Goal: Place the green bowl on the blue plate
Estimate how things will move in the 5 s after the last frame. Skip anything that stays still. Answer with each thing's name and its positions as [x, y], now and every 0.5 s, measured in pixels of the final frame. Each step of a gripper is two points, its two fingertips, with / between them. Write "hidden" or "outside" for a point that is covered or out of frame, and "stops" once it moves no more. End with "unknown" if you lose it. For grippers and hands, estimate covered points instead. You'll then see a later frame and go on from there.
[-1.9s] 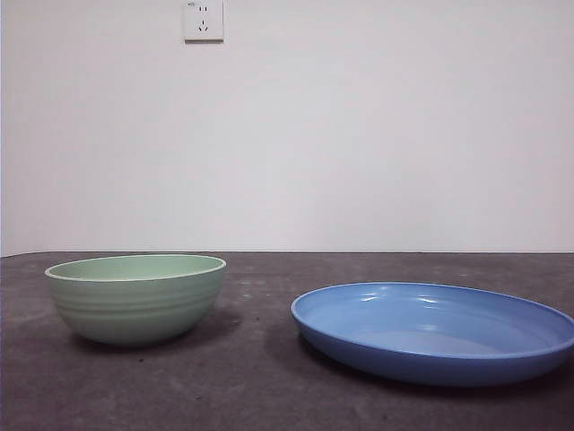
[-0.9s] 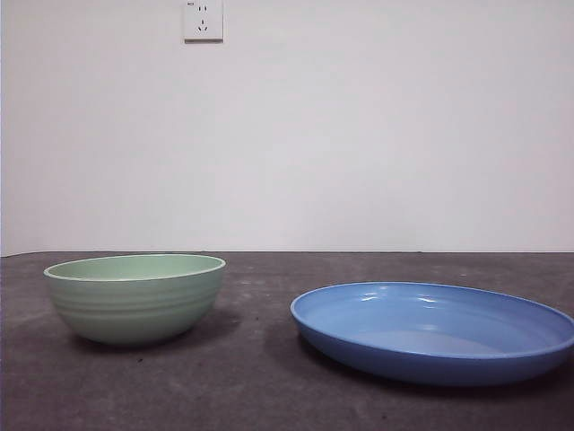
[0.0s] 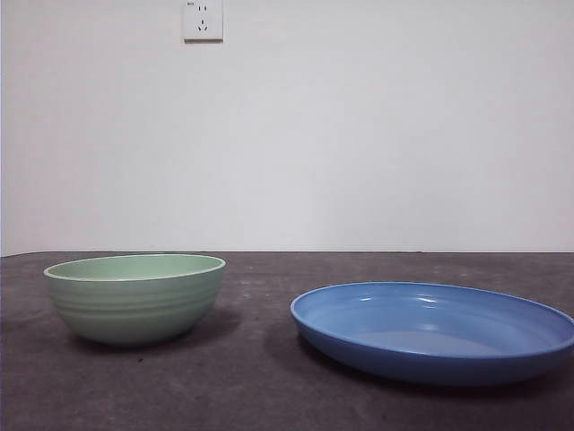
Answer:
green bowl: [135, 299] [135, 299] [135, 299] [135, 299] [135, 299] [135, 299] [135, 299] [135, 299] [135, 299] [139, 297] [159, 253]
left gripper: outside outside outside outside outside [11, 170]/[100, 103] [18, 244]/[111, 190] [32, 287]/[120, 240] [49, 288]/[108, 259] [69, 276]/[85, 274] [88, 238]/[99, 237]

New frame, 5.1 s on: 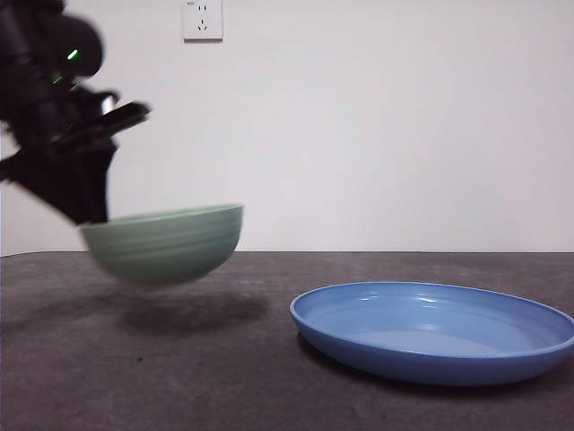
green bowl: [163, 244] [289, 205] [401, 251] [415, 297] stops
left gripper: [91, 231]/[101, 230] [217, 188]/[225, 186] [323, 225]/[330, 223] [334, 267]/[345, 264] [296, 241]/[353, 231] [155, 56]/[213, 75] outside outside outside outside outside
right gripper: outside outside outside outside outside outside outside outside outside [529, 13]/[572, 49] [518, 121]/[572, 159]

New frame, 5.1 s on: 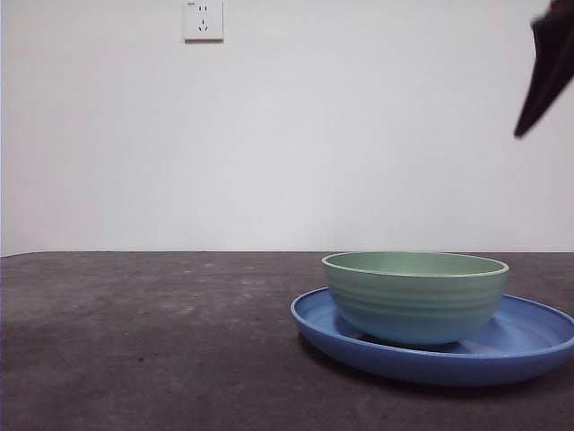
green bowl: [415, 298] [415, 298] [415, 298] [415, 296] [402, 281] [347, 244] [257, 280] [251, 291] stops
blue plate: [433, 333] [433, 333] [433, 333] [433, 331] [419, 313] [361, 273] [267, 315] [262, 325] stops
right gripper: [517, 136]/[572, 175] [518, 241]/[570, 276] [503, 303]/[536, 316] [512, 315]/[534, 320] [508, 314]/[518, 311] [449, 264]/[459, 262] [368, 299]/[379, 296] [353, 272]/[392, 288] outside outside outside

